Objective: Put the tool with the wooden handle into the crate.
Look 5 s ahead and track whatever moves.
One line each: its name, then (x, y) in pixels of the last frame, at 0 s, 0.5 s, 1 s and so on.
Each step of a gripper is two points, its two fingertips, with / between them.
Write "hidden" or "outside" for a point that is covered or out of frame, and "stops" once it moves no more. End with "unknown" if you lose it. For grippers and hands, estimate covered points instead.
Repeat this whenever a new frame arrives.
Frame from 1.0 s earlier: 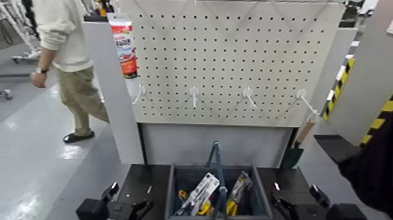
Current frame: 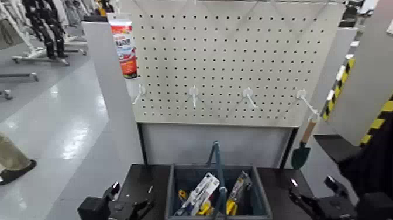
robot's right gripper: (290, 186)/(326, 181) (314, 175)/(349, 166) (321, 162)/(350, 150) (317, 152)/(342, 138) (302, 148)/(323, 136) (293, 140)/(307, 131) (295, 134)/(297, 133) (296, 134)/(297, 133) (303, 132)/(304, 132) (302, 133)/(304, 132) (298, 131)/(299, 130)

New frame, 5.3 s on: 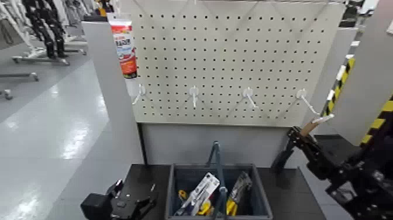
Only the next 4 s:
garden trowel with wooden handle: (292, 147) (266, 160) (253, 171) (246, 179) (245, 186) (243, 192) (243, 196) stops
robot's right gripper: (290, 132)/(291, 132) (266, 145)/(267, 144) (248, 157)/(249, 157) (241, 161)/(244, 160) (243, 162)/(257, 160) (251, 162)/(270, 158) (266, 160)/(293, 158) (280, 169)/(314, 166) (282, 181)/(319, 178)

